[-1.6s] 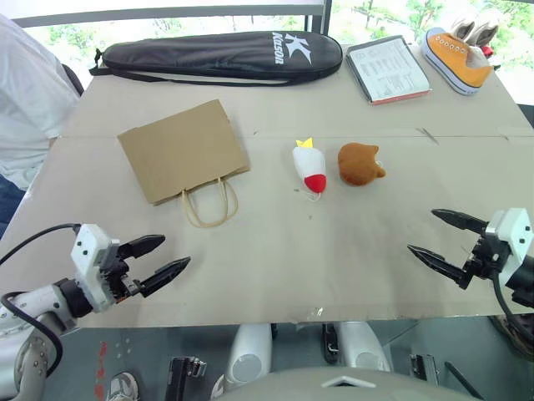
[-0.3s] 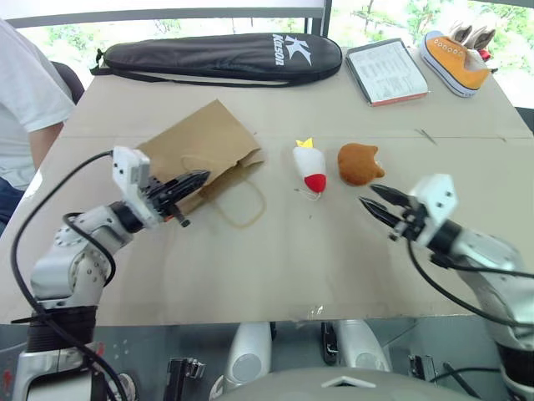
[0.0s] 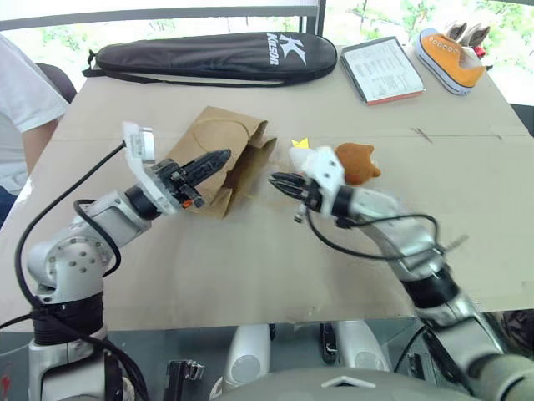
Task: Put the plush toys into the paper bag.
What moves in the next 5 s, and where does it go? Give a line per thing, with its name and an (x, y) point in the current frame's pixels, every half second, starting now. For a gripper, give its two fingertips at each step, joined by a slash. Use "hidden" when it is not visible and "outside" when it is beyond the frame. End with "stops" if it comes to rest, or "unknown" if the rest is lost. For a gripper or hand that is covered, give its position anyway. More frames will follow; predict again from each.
brown paper bag: (217, 161) (211, 167) (205, 173) (217, 171) (234, 174) (240, 144) (244, 146) (245, 147) (246, 147) (249, 150) (250, 150)
left gripper: (229, 150)/(231, 152) (202, 137)/(205, 141) (175, 125)/(179, 129) (179, 120)/(183, 125) (209, 144)/(211, 146) (200, 105)/(204, 109) (211, 121)/(214, 124) (215, 129)/(219, 132) (218, 133)/(222, 136) (234, 135)/(237, 139) (235, 140)/(238, 143)
right gripper: (271, 175)/(269, 180) (260, 186)/(258, 191) (249, 198)/(248, 202) (259, 181)/(253, 194) (271, 141)/(256, 179) (281, 150)/(261, 184) (281, 153)/(261, 185) (276, 161)/(267, 176) (286, 154)/(271, 183) (295, 160)/(280, 185) (293, 154)/(284, 176)

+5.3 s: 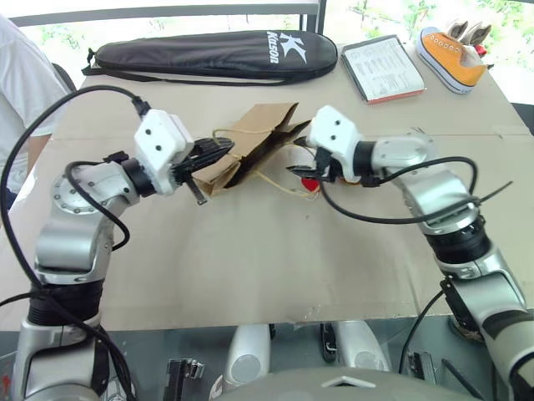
brown paper bag: (246, 148) (225, 140) (215, 151) (208, 158) (207, 158) (207, 159) (191, 167) (196, 184) (219, 166) (230, 165) (226, 171)
white and red plush toy: (305, 165) (307, 165) (308, 165) (311, 164) (308, 160) (306, 155) (264, 157) (245, 175) (255, 178) (260, 181) (253, 184)
left gripper: (231, 140)/(234, 144) (176, 119)/(179, 121) (188, 125)/(190, 127) (195, 132)/(197, 133) (195, 133)/(198, 136) (195, 135)/(199, 138) (212, 134)/(216, 136) (228, 135)/(232, 137) (253, 121)/(256, 124) (259, 145)/(263, 148) (255, 152)/(257, 155)
right gripper: (293, 142)/(285, 168) (330, 124)/(314, 147) (316, 144)/(305, 156) (315, 154)/(313, 158) (312, 156)/(307, 160) (308, 157)/(302, 162) (264, 154)/(262, 166) (240, 169)/(239, 177) (253, 177)/(254, 188) (260, 180)/(259, 192) (259, 180)/(255, 198)

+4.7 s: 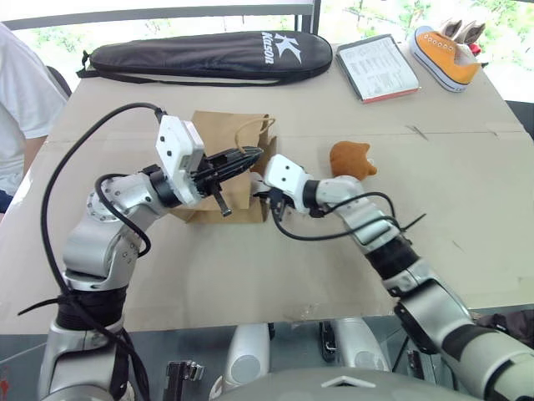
brown paper bag: (226, 168) (226, 173) (226, 175) (232, 166) (237, 163) (236, 169) (235, 181) (239, 180) (234, 178) stops
brown plush toy: (351, 161) (353, 161) (353, 161) (350, 161) (347, 162) (331, 152) (321, 117) (300, 125) (259, 168) (256, 180) (254, 176)
left gripper: (261, 148)/(264, 151) (250, 155)/(253, 158) (242, 156)/(245, 159) (243, 132)/(246, 135) (243, 118)/(246, 122) (245, 116)/(248, 119) (250, 118)/(254, 121) (256, 118)/(259, 121) (260, 123)/(263, 126) (259, 137)/(263, 140) (244, 128)/(248, 131)
right gripper: (255, 182)/(253, 195) (262, 179)/(256, 201) (278, 168)/(266, 197) (327, 129)/(303, 155) (350, 129)/(333, 143) (331, 139)/(324, 148) (323, 104)/(316, 111) (300, 115)/(295, 122) (261, 153)/(254, 167) (267, 155)/(253, 179) (324, 167)/(303, 183)

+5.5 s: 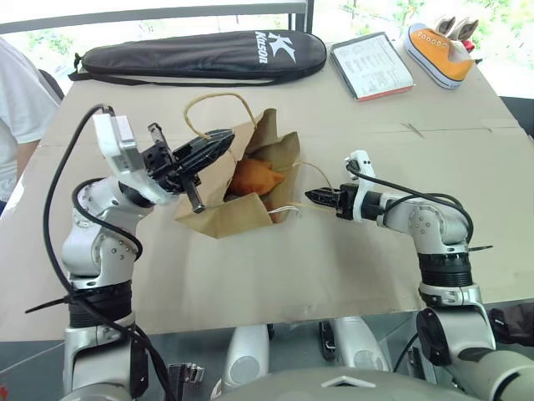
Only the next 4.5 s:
brown paper bag: (241, 176) (269, 170) (303, 165) (325, 162) (326, 164) (327, 165) (323, 160) (316, 155) (300, 159) (298, 172)
white and red plush toy: (249, 197) hidden hidden (310, 171) (310, 171) (310, 171) hidden hidden hidden hidden
brown plush toy: (255, 178) (278, 171) (308, 162) (327, 157) (329, 159) (330, 161) hidden hidden hidden hidden
left gripper: (231, 129)/(234, 134) (227, 136)/(234, 147) (228, 145)/(238, 163) (239, 151)/(253, 176) (259, 147)/(268, 174) (279, 144)/(283, 171) (283, 156)/(287, 171) (281, 165)/(285, 167) (252, 164)/(257, 169) (220, 185)/(229, 202)
right gripper: (307, 191)/(305, 194) (331, 167)/(325, 174) (353, 149)/(344, 161) (364, 144)/(354, 159) (347, 169)/(341, 179) (330, 193)/(328, 199) (311, 181)/(309, 187) (331, 182)/(323, 195) (423, 197)/(393, 238) (440, 198)/(409, 237)

